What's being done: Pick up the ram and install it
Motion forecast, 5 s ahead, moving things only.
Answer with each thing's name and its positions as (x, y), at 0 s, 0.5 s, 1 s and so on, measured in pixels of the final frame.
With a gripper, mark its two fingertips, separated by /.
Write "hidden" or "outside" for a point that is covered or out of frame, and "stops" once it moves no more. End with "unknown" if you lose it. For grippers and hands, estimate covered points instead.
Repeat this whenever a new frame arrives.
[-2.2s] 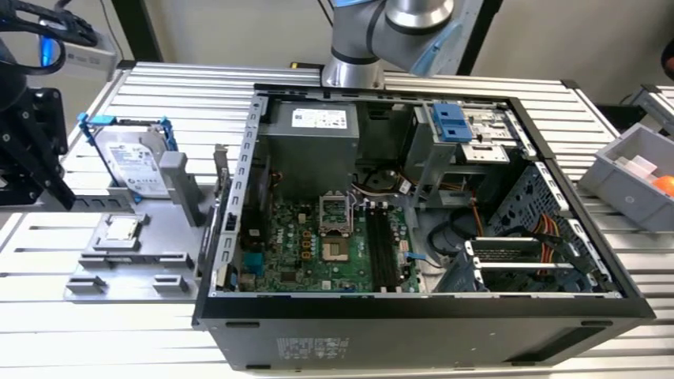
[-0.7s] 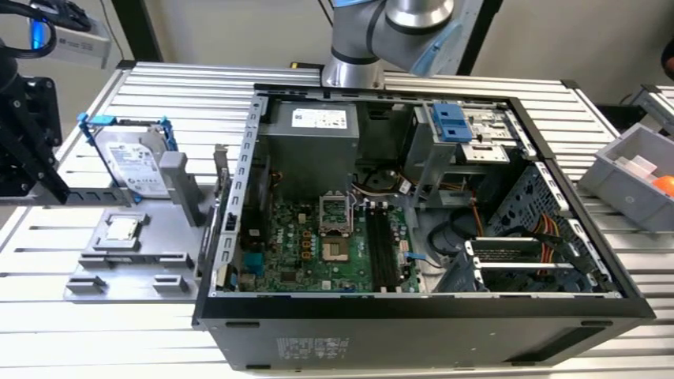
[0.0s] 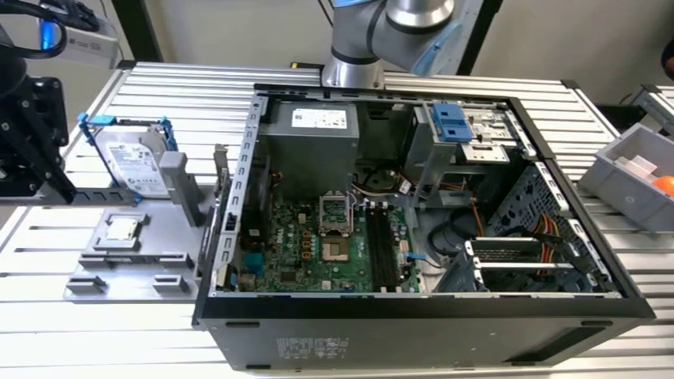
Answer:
RAM stick: (57, 196) (69, 196) (82, 197) (93, 197) (105, 197) (116, 197) (129, 197) (136, 196) (141, 196) (147, 195) (160, 195)
gripper: (65, 197)/(65, 197) (77, 197)/(77, 197) (89, 197)/(89, 197) (101, 197)/(101, 197) (112, 197)/(112, 197) (122, 197)/(122, 197) (134, 198)/(134, 198) (144, 197)/(144, 197) (142, 194)/(142, 194) (153, 194)/(153, 194) (168, 194)/(168, 194)

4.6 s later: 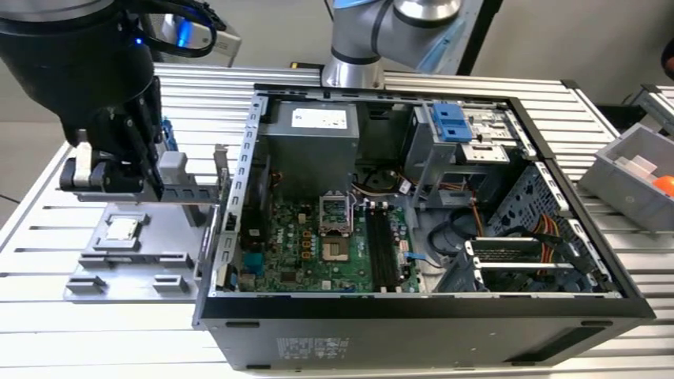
RAM stick: (148, 195) (163, 195) (177, 195) (199, 194) (217, 194) (221, 194) (224, 194) (229, 194) (235, 194) (242, 194) (249, 193)
gripper: (156, 194)/(156, 194) (171, 194)/(171, 194) (188, 194)/(188, 194) (204, 194)/(204, 194) (225, 194)/(225, 194) (232, 194)/(232, 194) (233, 194)/(233, 194) (239, 194)/(239, 194) (245, 194)/(245, 194) (248, 194)/(248, 194) (252, 194)/(252, 194)

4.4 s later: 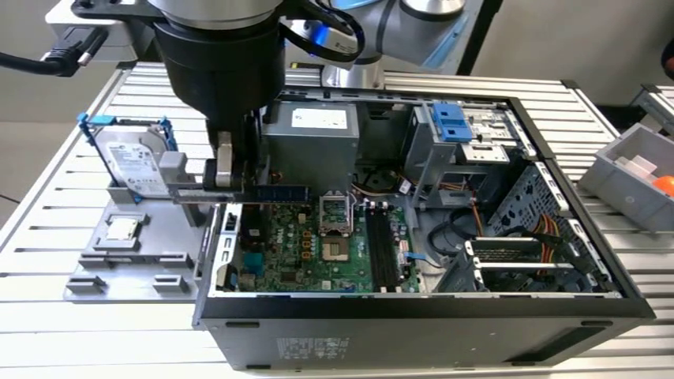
RAM stick: (240, 194) (248, 193) (255, 193) (263, 193) (271, 192) (281, 192) (290, 191) (298, 190) (306, 188) (314, 187) (322, 185)
gripper: (248, 194)/(248, 194) (250, 194)/(250, 194) (259, 194)/(259, 194) (268, 194)/(268, 194) (277, 193)/(277, 193) (287, 193)/(287, 193) (297, 193)/(297, 193) (307, 192)/(307, 192) (315, 192)/(315, 192) (322, 190)/(322, 190) (329, 187)/(329, 187)

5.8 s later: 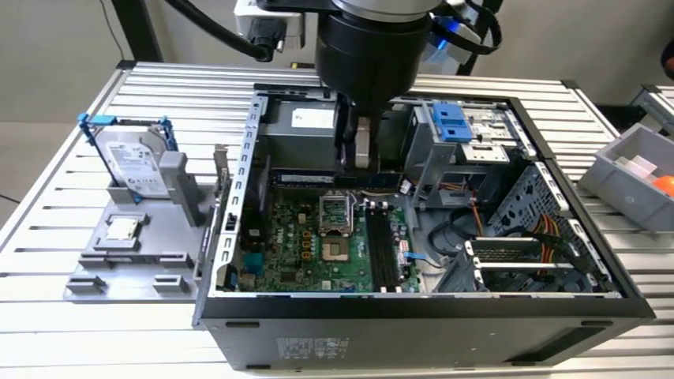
RAM stick: (337, 180) (346, 178) (349, 178) (352, 178) (360, 178) (368, 178) (374, 178) (380, 178) (387, 178) (395, 179) (403, 179)
gripper: (343, 181)/(343, 181) (352, 180)/(352, 180) (352, 180)/(352, 180) (357, 180)/(357, 180) (365, 180)/(365, 180) (371, 180)/(371, 180) (377, 180)/(377, 180) (384, 180)/(384, 180) (390, 180)/(390, 180) (398, 180)/(398, 180) (405, 180)/(405, 180)

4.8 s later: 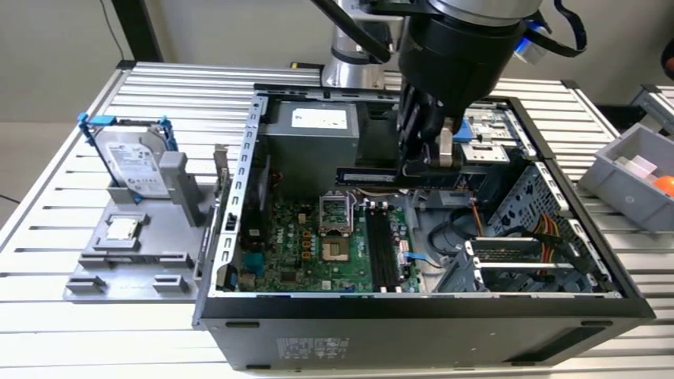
RAM stick: (400, 179) (408, 179) (416, 179) (423, 179) (428, 179) (428, 178) (428, 177) (427, 174) (427, 172) stops
gripper: (403, 180)/(403, 180) (410, 180)/(410, 180) (416, 180)/(416, 180) (422, 180)/(422, 180) (427, 180)/(427, 180) (427, 180)/(427, 180) (428, 180)/(428, 180) (427, 178)/(427, 178) (426, 174)/(426, 174) stops

